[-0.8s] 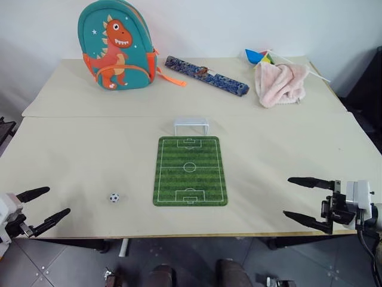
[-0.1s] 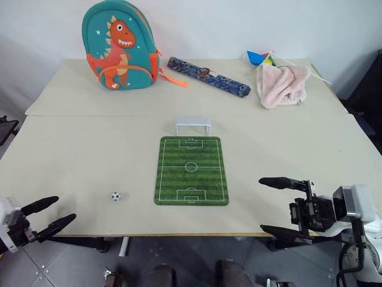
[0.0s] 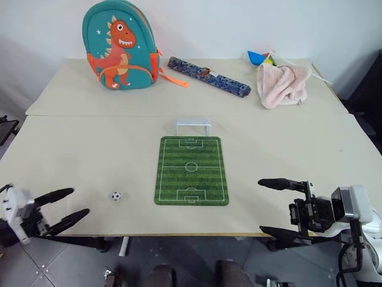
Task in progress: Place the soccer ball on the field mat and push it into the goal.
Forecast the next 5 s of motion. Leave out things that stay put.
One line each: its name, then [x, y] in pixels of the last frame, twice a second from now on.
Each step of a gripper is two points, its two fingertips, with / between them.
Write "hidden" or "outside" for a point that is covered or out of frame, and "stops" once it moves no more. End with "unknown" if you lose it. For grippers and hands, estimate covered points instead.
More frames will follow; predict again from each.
small black and white soccer ball: [116, 196] [116, 196] [115, 197] [148, 183] [182, 185] [191, 194] [192, 194] [194, 195] [194, 196] [196, 196] [197, 179]
left gripper: [74, 190]/[90, 210] [108, 182]/[118, 206] [116, 189]/[122, 202] [153, 178]/[155, 187] [187, 181]/[188, 191] [194, 184]/[196, 197] [194, 177]/[196, 193] [193, 170]/[196, 189] [181, 199]/[181, 210] [193, 209]/[193, 214] [203, 177]/[204, 181]
right gripper: [258, 182]/[260, 227] [257, 184]/[258, 228] [258, 181]/[257, 223] [261, 176]/[258, 217] [267, 180]/[264, 219] [270, 185]/[268, 223] [270, 187]/[268, 224] [270, 189]/[268, 225] [275, 189]/[272, 225] [279, 192]/[274, 226] [286, 184]/[272, 211]

